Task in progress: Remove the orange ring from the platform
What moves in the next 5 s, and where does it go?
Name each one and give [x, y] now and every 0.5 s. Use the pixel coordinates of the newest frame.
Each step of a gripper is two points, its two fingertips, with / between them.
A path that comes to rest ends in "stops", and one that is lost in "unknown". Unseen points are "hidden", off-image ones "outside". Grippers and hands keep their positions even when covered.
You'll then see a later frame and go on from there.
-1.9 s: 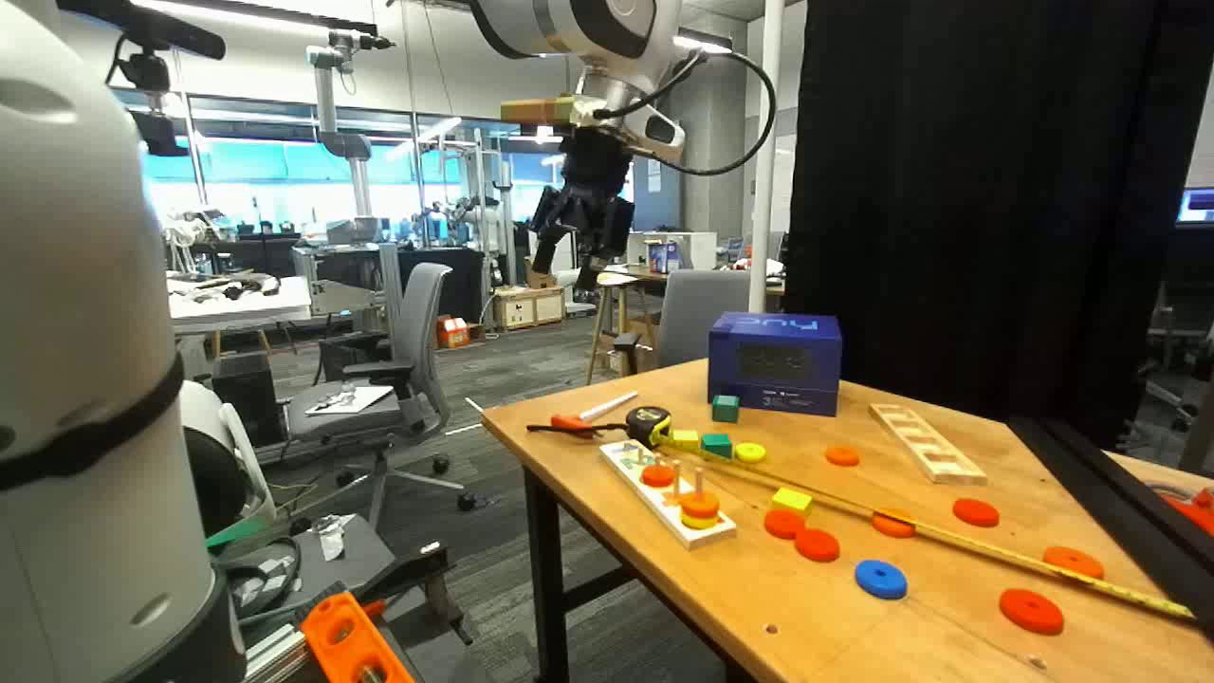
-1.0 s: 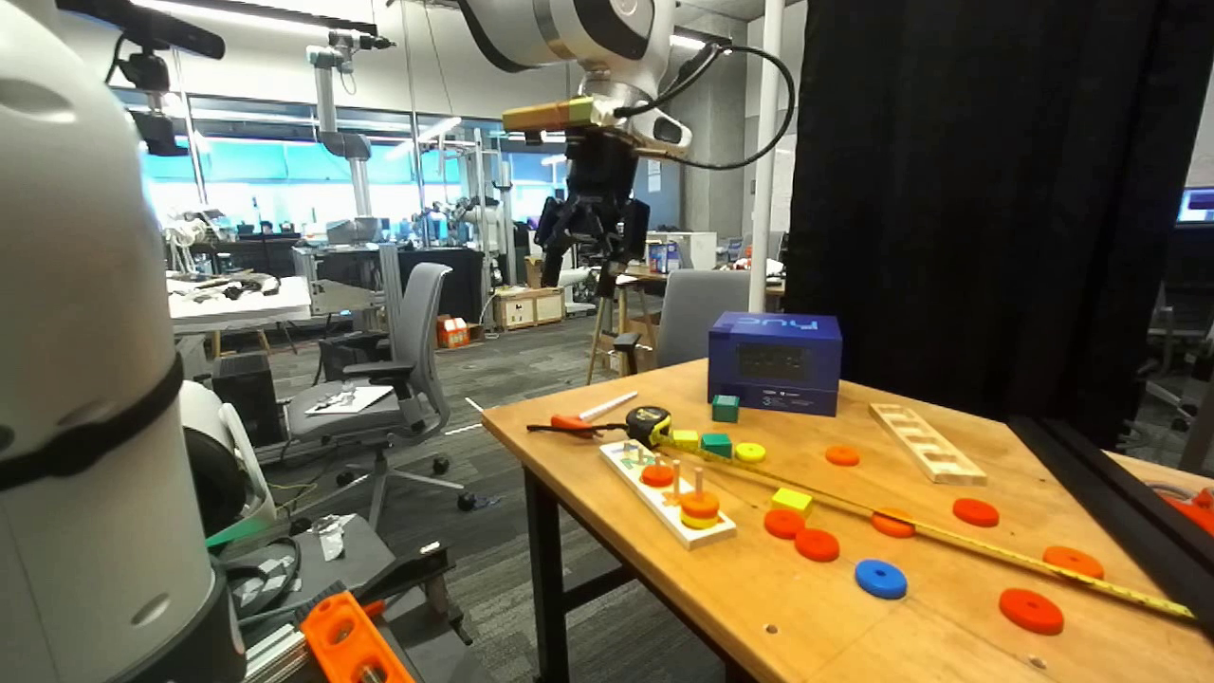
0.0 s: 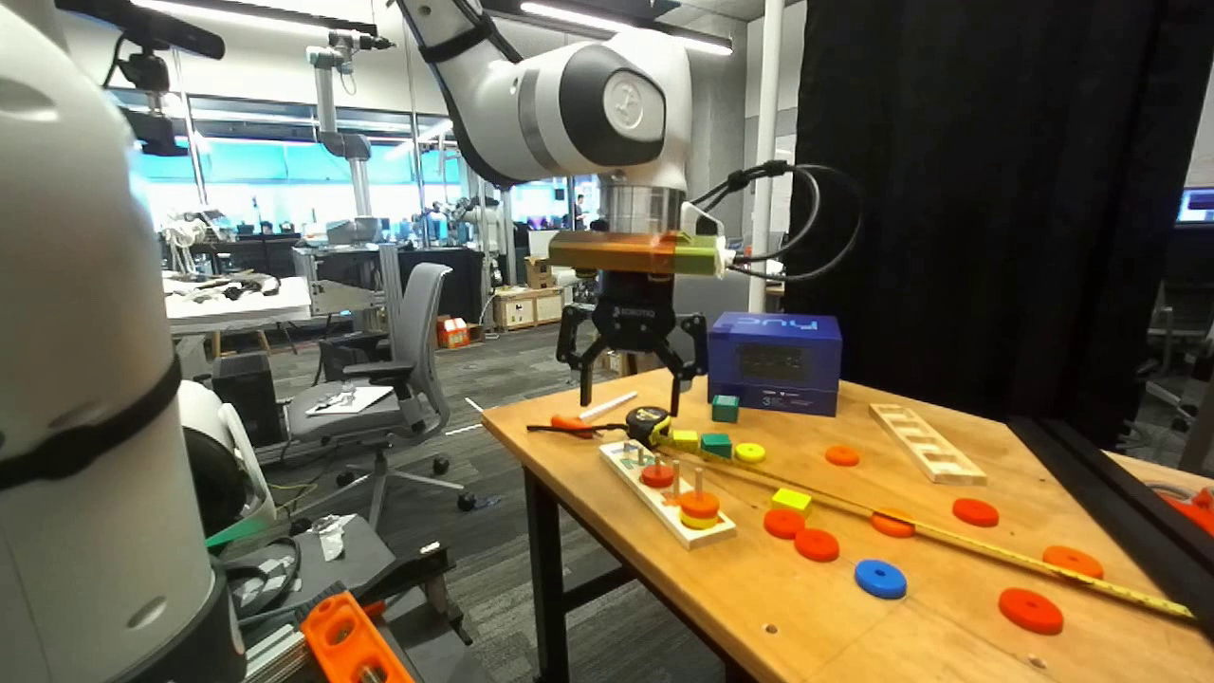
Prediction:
orange ring: [698, 505] [698, 505] [698, 505] [701, 504] [705, 503] [709, 502] [735, 499] [738, 494] [745, 471] [754, 451] [766, 470]
yellow ring: [700, 516] [700, 516] [700, 516] [703, 516] [705, 516] [709, 516] [733, 512] [736, 507] [745, 482] [754, 465] [766, 484]
numbered wooden peg board: [666, 491] [666, 491] [666, 491] [668, 492] [670, 493] [672, 493] [685, 490] [689, 489] [693, 487] [709, 484] [724, 498]
red ring: [656, 476] [656, 476] [656, 476] [658, 476] [659, 476] [661, 476] [677, 474] [679, 474] [683, 471] [697, 467] [711, 479]
gripper: [672, 412]/[590, 404] [699, 460]/[614, 455] [734, 478]/[647, 476] [762, 495]/[674, 493] [772, 504]/[685, 502] [770, 507]/[688, 504] [752, 512]/[713, 512] [755, 508]/[716, 508] [763, 482]/[724, 483] [779, 462]/[735, 463] [793, 485]/[745, 481]

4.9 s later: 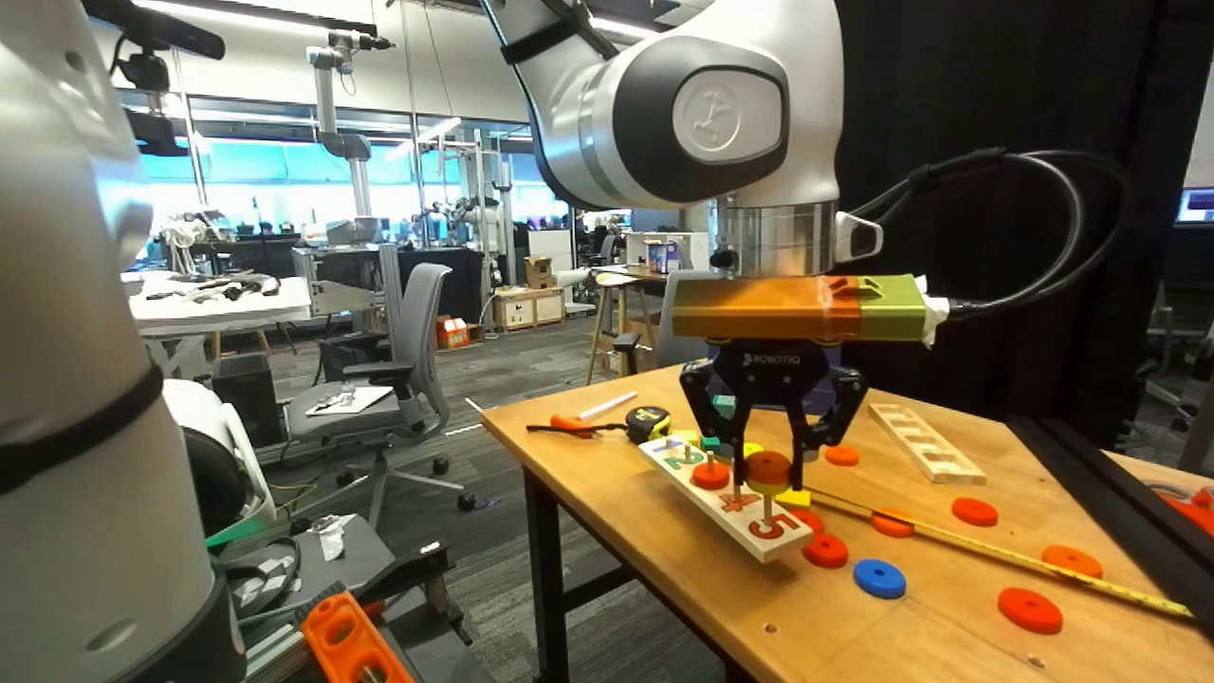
orange ring: [766, 467] [764, 491] [763, 510] [771, 510] [790, 504] [809, 505] [805, 550] [841, 600] [882, 636] [916, 655] [936, 668]
yellow ring: [766, 480] [764, 506] [762, 525] [769, 523] [787, 519] [805, 520] [800, 565] [836, 616] [875, 653] [893, 654] [893, 647]
numbered wooden peg board: [723, 495] [728, 519] [729, 528] [735, 532] [746, 540] stops
red ring: [709, 476] [717, 498] [718, 507] [723, 511] [733, 517] stops
gripper: [793, 484]/[744, 480] [788, 511]/[740, 503] [787, 533]/[740, 520] [796, 533]/[749, 518] [815, 530]/[766, 513] [836, 533]/[786, 510] [825, 587]/[780, 550] [843, 639]/[800, 595] outside/[858, 634] outside/[873, 626] outside/[872, 588]

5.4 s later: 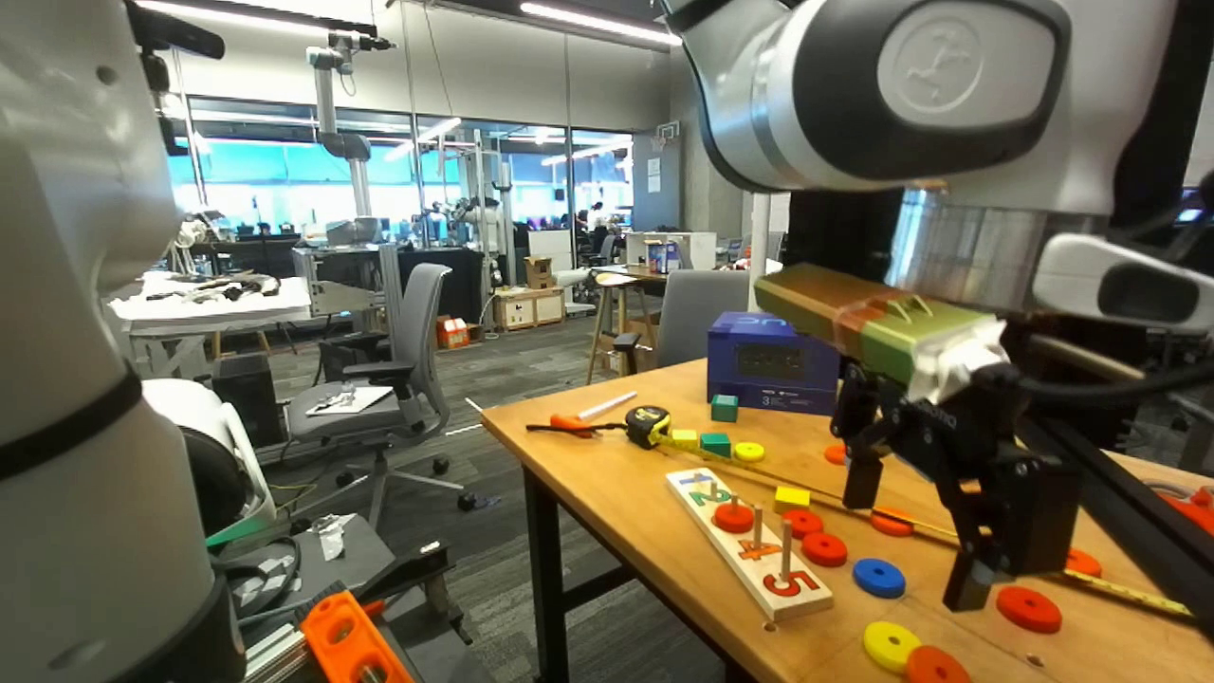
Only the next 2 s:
gripper: [962, 606]/[860, 514] [843, 435]/[749, 386] [652, 293]/[579, 275] [547, 256]/[501, 240] [528, 262]/[489, 247]

